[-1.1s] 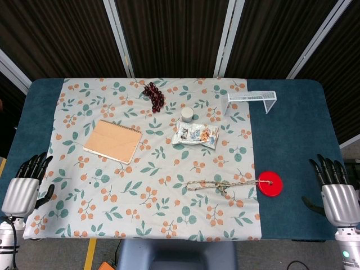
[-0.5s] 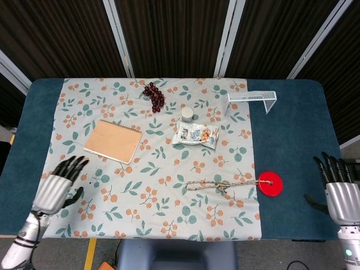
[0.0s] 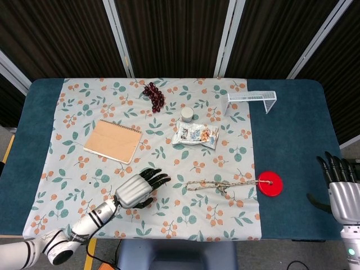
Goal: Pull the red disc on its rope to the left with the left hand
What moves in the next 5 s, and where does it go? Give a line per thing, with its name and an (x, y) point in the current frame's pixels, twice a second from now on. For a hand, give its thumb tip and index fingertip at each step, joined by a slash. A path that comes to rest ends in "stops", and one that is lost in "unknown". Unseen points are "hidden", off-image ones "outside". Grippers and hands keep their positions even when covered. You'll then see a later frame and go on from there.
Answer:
red disc: (270, 184) (270, 184) (270, 184) (270, 184) (267, 184) (256, 185) (220, 185) (131, 178) (103, 180) (82, 176) (73, 174)
knotted beige rope: (224, 184) (224, 184) (224, 184) (224, 185) (221, 188) (210, 189) (172, 182) (79, 176) (49, 171) (38, 158) (48, 155)
left robot hand: (152, 199)/(170, 179) (173, 202)/(191, 184) (177, 199)/(193, 184) (179, 198)/(191, 188) (179, 197)/(185, 191) (170, 192)/(172, 189) (131, 181)/(133, 177) (35, 176)/(36, 171) (6, 166)/(6, 160) outside (32, 160)/(31, 156)
right robot hand: (308, 194)/(317, 156) (317, 196)/(330, 159) (320, 197)/(334, 159) (323, 196)/(338, 159) (323, 195)/(339, 158) (321, 194)/(337, 157) (320, 192)/(337, 155) (316, 191)/(331, 154) stops

